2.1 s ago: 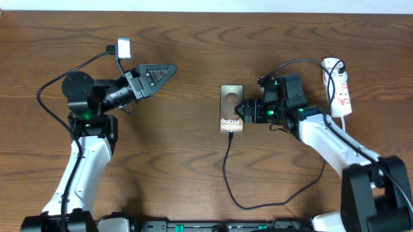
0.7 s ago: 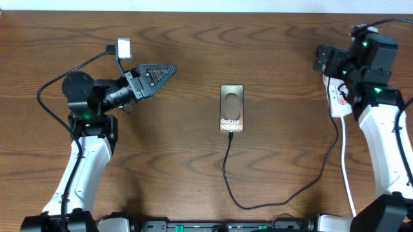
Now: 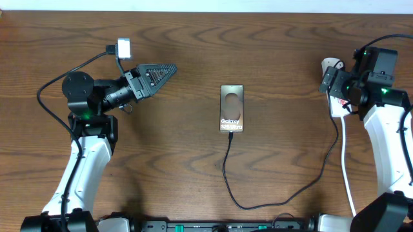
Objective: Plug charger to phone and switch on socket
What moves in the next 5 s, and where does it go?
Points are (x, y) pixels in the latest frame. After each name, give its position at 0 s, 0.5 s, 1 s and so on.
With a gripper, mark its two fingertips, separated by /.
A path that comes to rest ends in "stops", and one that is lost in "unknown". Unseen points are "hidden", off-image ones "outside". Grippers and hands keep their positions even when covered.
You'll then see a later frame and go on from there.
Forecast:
robot's right gripper: (325, 78)/(357, 89) (330, 77)/(360, 90) (346, 62)/(369, 79) (366, 67)/(386, 89) (373, 69)/(396, 92) (355, 93)/(376, 114) (351, 87)/(373, 107) (348, 87)/(373, 104) (348, 87)/(373, 104) (349, 86)/(371, 105) (346, 83)/(367, 103)

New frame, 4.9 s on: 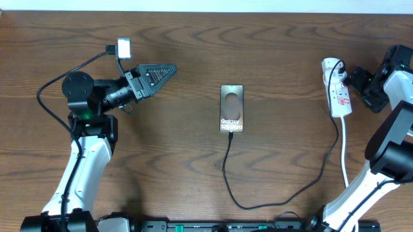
robot's right gripper: (347, 83)/(368, 103) (346, 84)/(366, 104) (345, 86)/(366, 106) (344, 87)/(365, 108) (347, 86)/(367, 107) (346, 83)/(366, 104) (345, 84)/(365, 105) (345, 84)/(364, 106) (344, 85)/(363, 107) (337, 87)/(355, 110) (335, 89)/(353, 112)

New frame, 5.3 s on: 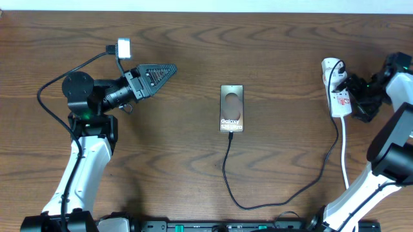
robot's right gripper: (337, 92)/(355, 114) (339, 96)/(360, 114) (331, 93)/(355, 107) (331, 93)/(355, 107) (331, 93)/(355, 107) (331, 93)/(355, 107) (331, 93)/(355, 107) (331, 93)/(355, 107) (331, 93)/(354, 107) (333, 90)/(357, 104) (363, 58)/(395, 71)

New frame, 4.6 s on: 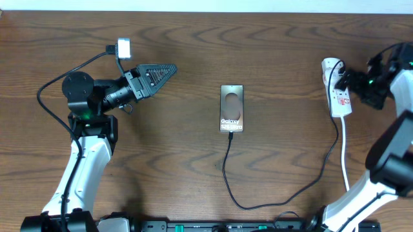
robot's right gripper: (338, 85)/(363, 98) (366, 56)/(399, 69) (355, 47)/(393, 55) (299, 50)/(337, 46) (296, 58)/(335, 52) (286, 99)/(320, 95) (278, 145)/(308, 143) (277, 150)/(307, 147) (277, 154)/(307, 151) (274, 145)/(303, 140) (272, 148)/(301, 142)

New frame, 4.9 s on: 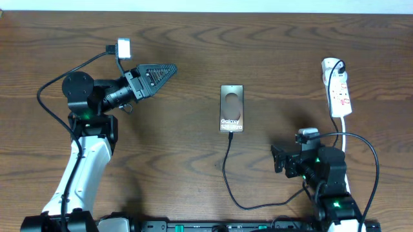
robot's left gripper: (170, 67)/(174, 68) (170, 67)/(174, 68) (170, 67)/(174, 68) (170, 67)/(174, 68) (170, 67)/(174, 68) (170, 67)/(174, 68) (156, 92)/(176, 89) (127, 121)/(155, 115) (120, 151)/(147, 143) (112, 145)/(141, 138) (102, 133)/(136, 130)
robot's right gripper: (272, 147)/(301, 141) (272, 150)/(301, 144) (272, 143)/(302, 134) (272, 142)/(304, 130) stops

